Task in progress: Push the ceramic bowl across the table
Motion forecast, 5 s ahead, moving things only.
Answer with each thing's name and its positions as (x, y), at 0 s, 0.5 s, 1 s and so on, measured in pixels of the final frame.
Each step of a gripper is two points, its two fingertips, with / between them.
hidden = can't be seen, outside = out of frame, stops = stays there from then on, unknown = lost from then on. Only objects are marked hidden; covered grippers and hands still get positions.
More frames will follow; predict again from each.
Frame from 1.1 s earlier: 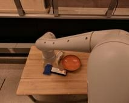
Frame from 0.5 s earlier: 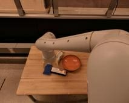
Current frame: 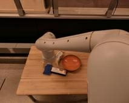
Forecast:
orange ceramic bowl: (71, 63) (71, 63) (71, 63) (71, 63) (71, 63) (71, 63) (71, 63) (72, 63) (72, 63) (72, 63) (74, 63)
robot's right gripper: (46, 68)/(58, 67) (46, 68)/(58, 67) (48, 68)/(56, 67) (52, 63)/(53, 63) (57, 61)/(58, 61) (60, 63)/(61, 63) (64, 65)/(64, 65) (61, 66)/(62, 66) (61, 66)/(62, 66) (57, 66)/(58, 65) (59, 67)/(59, 67)

